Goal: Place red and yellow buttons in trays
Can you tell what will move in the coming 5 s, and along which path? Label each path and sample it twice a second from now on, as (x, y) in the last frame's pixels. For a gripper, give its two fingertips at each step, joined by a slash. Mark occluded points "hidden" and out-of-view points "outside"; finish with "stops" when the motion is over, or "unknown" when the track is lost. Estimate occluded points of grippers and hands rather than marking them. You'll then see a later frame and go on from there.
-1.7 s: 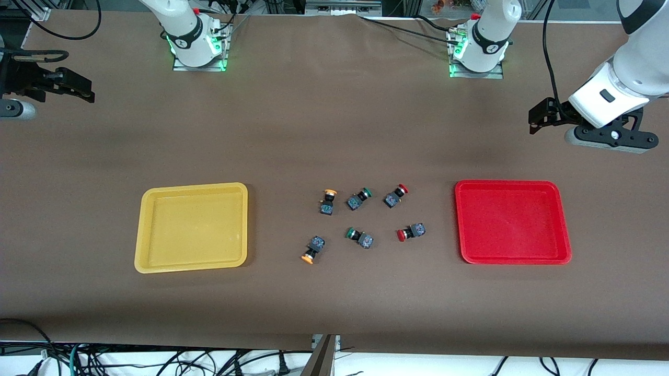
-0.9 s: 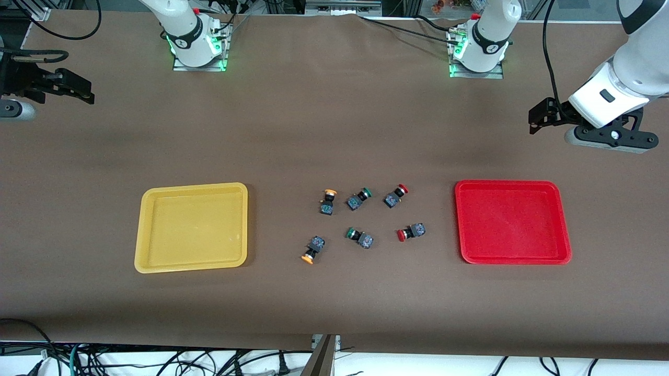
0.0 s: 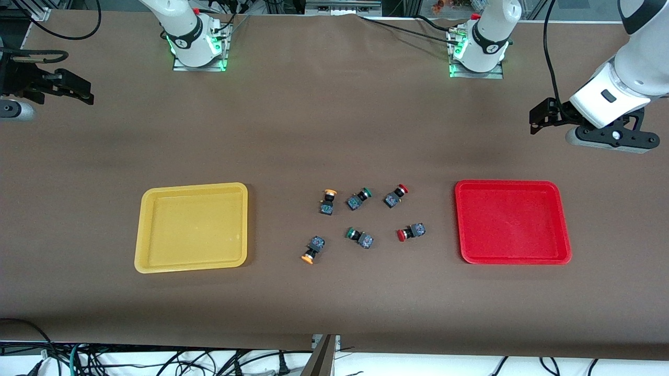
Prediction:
yellow push button: (328, 203) (328, 203) (328, 203) (328, 203) (328, 203) (328, 203) (328, 203) (328, 203) (327, 203) (303, 212) (248, 224)
robot's left gripper: (533, 130)/(575, 136) (534, 130)/(576, 136) (532, 130)/(574, 136) (521, 125)/(562, 132) (476, 173)/(511, 182) (403, 192)/(429, 209) (389, 190)/(409, 207) (383, 185)/(400, 201) (398, 197)/(408, 205) (456, 193)/(466, 203) (515, 207)/(524, 219)
robot's right gripper: (44, 100)/(90, 101) (39, 101)/(86, 103) (52, 111)/(97, 112) (90, 131)/(133, 128) (157, 167)/(192, 167) (255, 181)/(284, 190) (292, 198)/(318, 208) (310, 200)/(335, 208) (316, 205)/(330, 209) (313, 208)/(324, 211) (236, 230)/(250, 230)

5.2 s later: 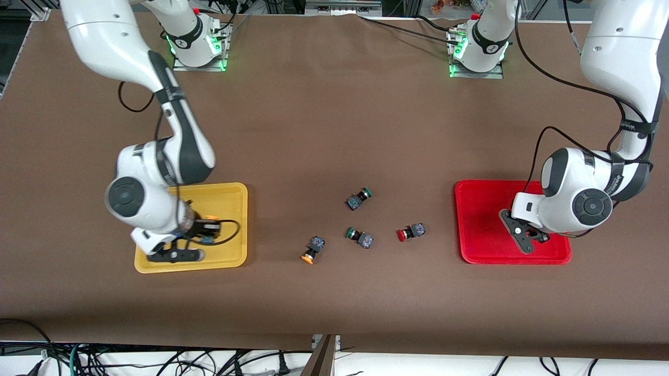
yellow push button: (207, 231) (167, 229) (167, 228) (167, 228) (167, 228) (167, 228) (167, 228) (167, 228) (167, 228) (167, 228) hidden
yellow push button: (313, 250) (313, 250) (313, 250) (313, 250) (313, 250) (313, 250) (313, 250) (313, 250) (308, 247) (243, 239) (209, 229)
red push button: (411, 232) (411, 232) (411, 232) (411, 232) hidden (411, 232) (443, 234) hidden (540, 230) (542, 230) (537, 232)
robot's left gripper: (515, 215)/(522, 227) (509, 217)/(520, 236) (467, 207)/(486, 233) (420, 226)/(439, 250) (400, 217)/(414, 241) (408, 225)/(416, 240) (439, 228)/(447, 240) (499, 223)/(507, 235) (532, 224)/(539, 236) (534, 225)/(541, 237) (542, 222)/(560, 247)
robot's right gripper: (201, 235)/(214, 235) (159, 234)/(171, 234) (152, 233)/(174, 233) (180, 244)/(208, 248) (248, 235)/(273, 246) (283, 240)/(306, 254) (296, 244)/(319, 256) (303, 248)/(319, 256) (302, 248)/(313, 253) (231, 242)/(245, 246) (201, 232)/(214, 234)

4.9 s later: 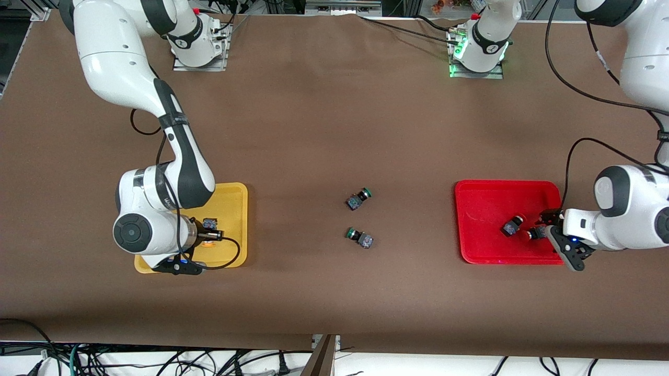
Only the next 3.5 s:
yellow push button: (209, 231) (211, 221) stops
robot's left gripper: (538, 223)/(555, 248) (552, 203)/(579, 227) (546, 171)/(584, 188) (549, 159)/(593, 160) (544, 135)/(586, 134) (538, 134)/(580, 133) stops
robot's right gripper: (201, 234)/(215, 235) (203, 224)/(216, 225) (195, 222)/(216, 223) (130, 196)/(164, 193) (76, 159)/(117, 156) (50, 118)/(96, 114) (35, 85)/(82, 82) (43, 90)/(88, 87)

